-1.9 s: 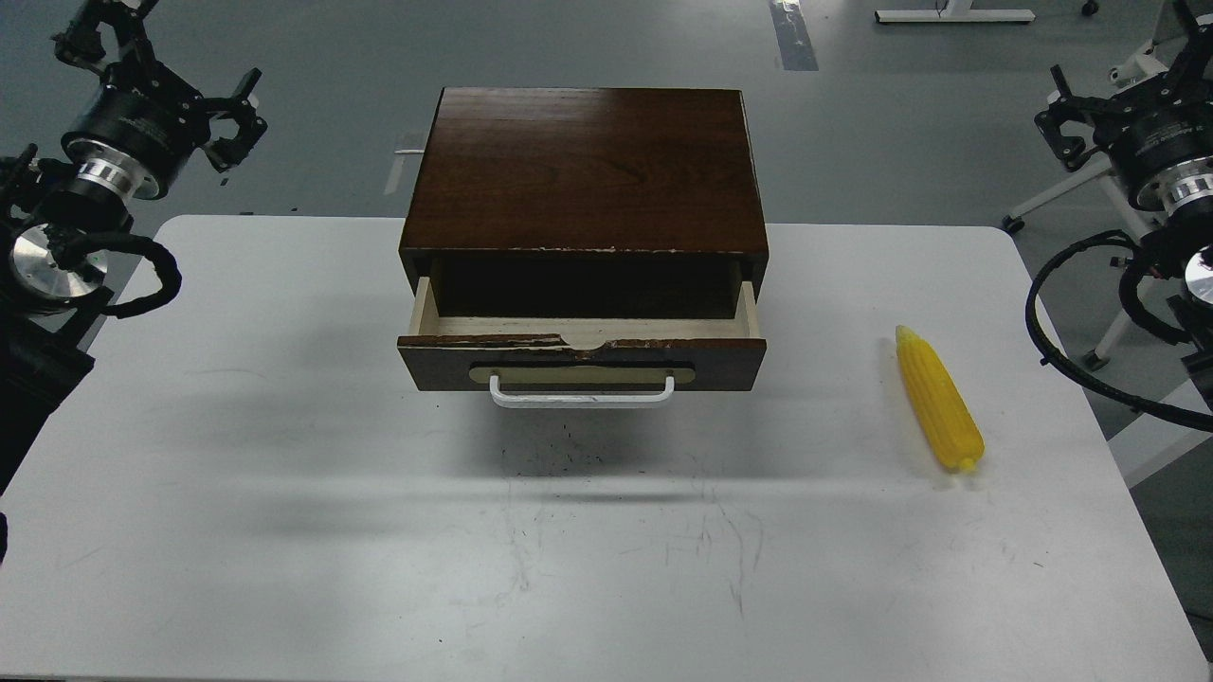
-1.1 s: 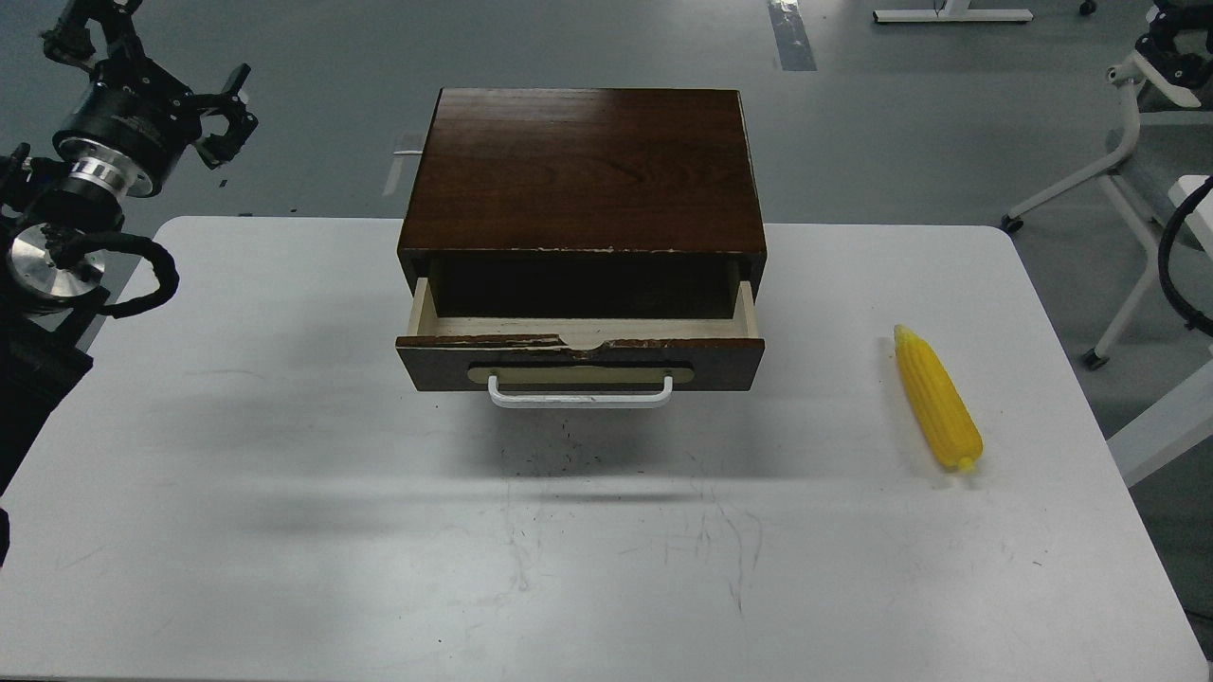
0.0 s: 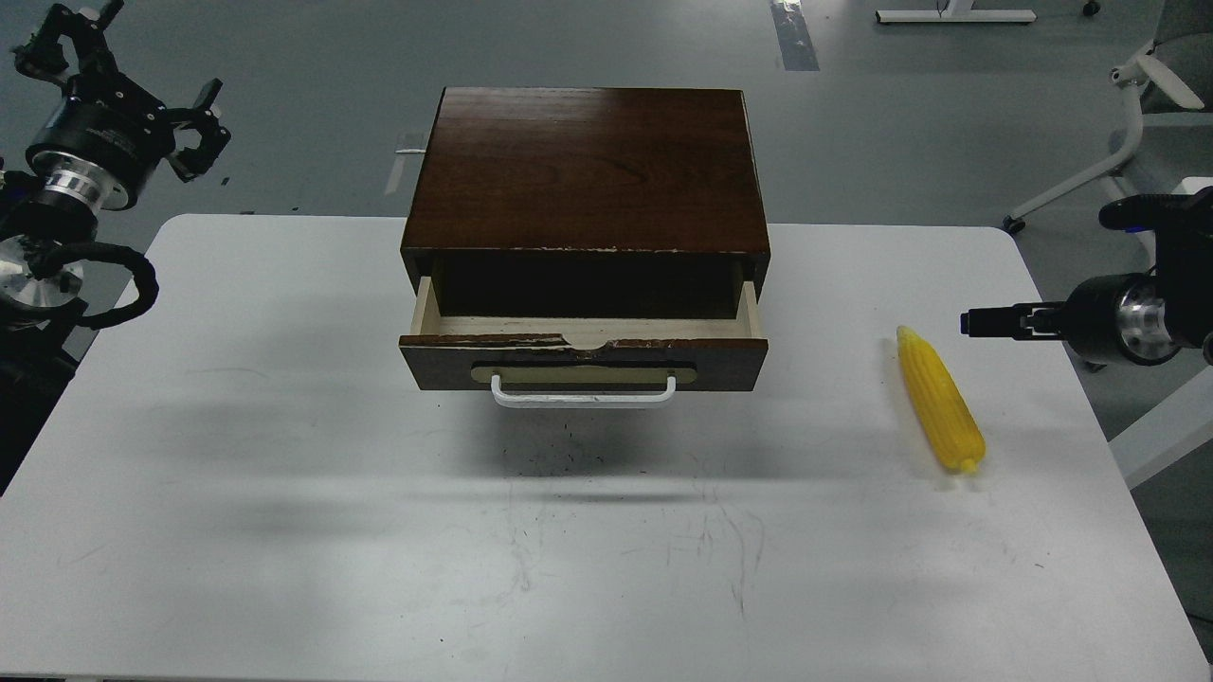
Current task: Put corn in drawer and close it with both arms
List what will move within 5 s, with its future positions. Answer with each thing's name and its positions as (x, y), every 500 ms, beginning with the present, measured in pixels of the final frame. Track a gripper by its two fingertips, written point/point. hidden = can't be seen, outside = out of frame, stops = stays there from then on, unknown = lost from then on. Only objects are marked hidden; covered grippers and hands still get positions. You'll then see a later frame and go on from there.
yellow corn cob: (938, 398) (937, 378) (935, 358) (900, 209) (690, 81) (576, 227) (572, 289) (583, 315) stops
robot's left gripper: outside/(203, 68) (93, 9)/(191, 78) (61, 14)/(160, 83) (40, 9)/(142, 79) (33, 16)/(136, 86) (39, 24)/(142, 91) (37, 39)/(138, 105) (37, 39)/(137, 106) outside outside outside/(463, 50)
robot's right gripper: (967, 315)/(1041, 316) (918, 379)/(978, 377) (920, 397)/(923, 397) (923, 188)/(923, 188) (676, 60)/(676, 60) (578, 243)/(578, 243) (591, 309)/(591, 286) (591, 326)/(591, 263) (527, 244)/(549, 149) outside outside

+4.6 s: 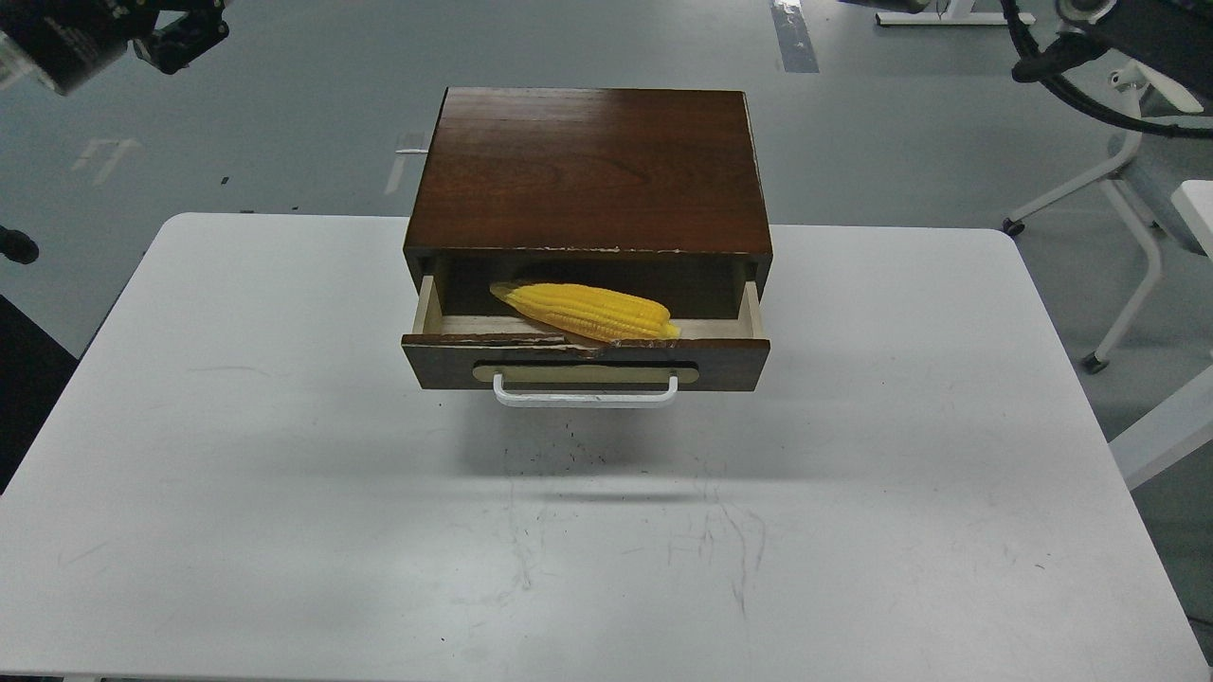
wooden drawer with white handle: (582, 339) (582, 339) (582, 339) (582, 339) (582, 339) (582, 338) (578, 324) (580, 306) (584, 293) stops
robot's left gripper: outside (512, 76)/(497, 111) (626, 339)/(613, 327) (605, 447)/(605, 447) (575, 434)/(575, 434) (567, 420)/(567, 420) (552, 391)/(552, 391) (543, 360)/(543, 360) (545, 344)/(545, 344) (533, 334)/(533, 334) (560, 313)/(560, 313)
robot's right gripper: outside outside outside outside/(1160, 101) outside/(1194, 111) outside/(1187, 115) stops

